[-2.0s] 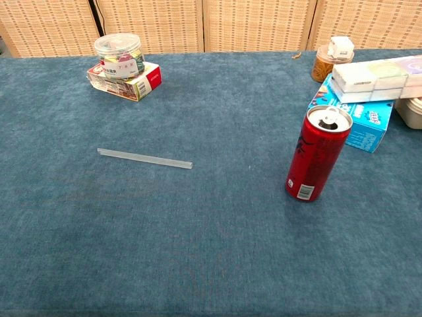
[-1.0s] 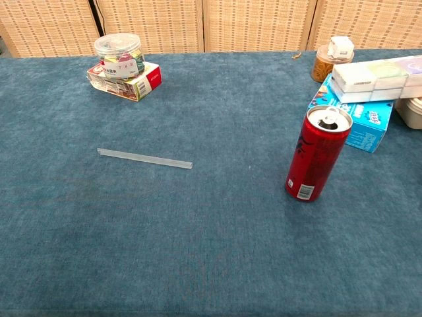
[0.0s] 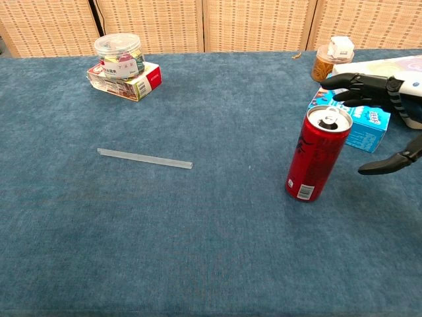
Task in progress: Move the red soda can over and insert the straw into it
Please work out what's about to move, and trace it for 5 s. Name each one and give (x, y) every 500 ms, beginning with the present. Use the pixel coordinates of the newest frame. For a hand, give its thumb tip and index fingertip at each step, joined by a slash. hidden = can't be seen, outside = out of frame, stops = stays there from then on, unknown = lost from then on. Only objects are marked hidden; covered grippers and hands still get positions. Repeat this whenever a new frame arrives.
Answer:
red soda can: (317, 153) (317, 153) (317, 153) (305, 140) (276, 108) (224, 95) (198, 98) (194, 101) (194, 104) (199, 104) (181, 107)
right robot hand: (359, 170)/(321, 85) (336, 160)/(307, 95) (321, 157)/(299, 112) (303, 139)/(290, 106) (270, 107)/(260, 71) (213, 95)/(206, 58) (183, 98)/(179, 61) (177, 101)/(175, 66) (178, 106)/(175, 69) (177, 79)/(169, 52) (186, 48)/(170, 1)

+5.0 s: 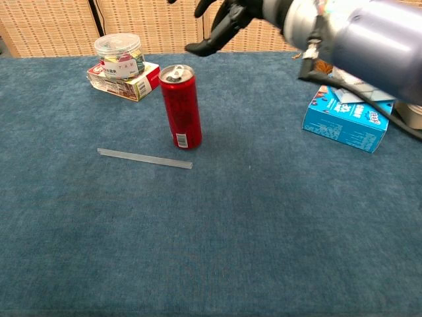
right robot hand: (186, 48)/(170, 1) (223, 31)/(212, 0) (361, 21)/(355, 0) outside outside outside outside outside outside outside outside
left robot hand: outside outside outside (44, 155)/(73, 102) (90, 156)/(108, 123) (134, 164)/(145, 139) (159, 167)/(169, 148) (164, 170)/(174, 156) (165, 173)/(173, 161) stops

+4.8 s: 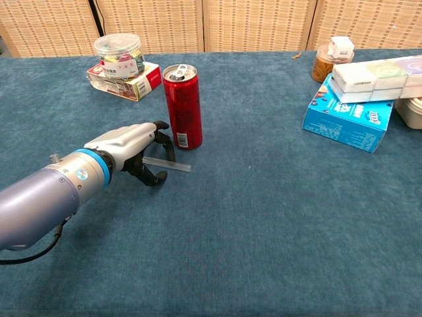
clear plastic straw: (144, 160) (144, 160) (143, 160) (143, 161) (142, 162) (143, 163) (136, 154) (114, 132) (102, 71) (124, 0) (165, 15)
left robot hand: (165, 174)/(173, 162) (162, 173)/(169, 162) (161, 173)/(168, 163) (161, 172)/(168, 164) (161, 171)/(167, 165) (162, 173)/(167, 167) (155, 163)/(161, 157) (134, 136)/(139, 128) (105, 67)/(111, 58) (117, 0)/(124, 0) (160, 0)/(167, 0)

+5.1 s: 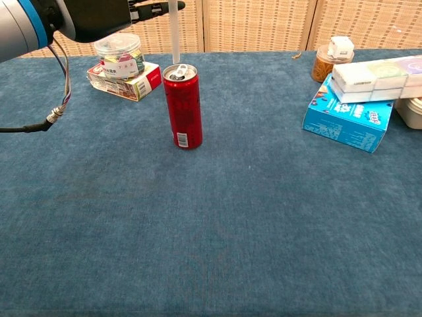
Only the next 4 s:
clear plastic straw: (173, 18) (168, 28) (174, 31) (176, 32) (178, 39) (178, 47) (179, 62) (182, 89) (183, 89)
left robot hand: (169, 0)/(175, 0) (162, 0)/(169, 0) (168, 0)/(175, 0) (171, 0)/(178, 0) (174, 1)/(180, 0) (176, 8)/(182, 3) (177, 17)/(189, 7) (164, 10)/(174, 0) (140, 0)/(153, 0)

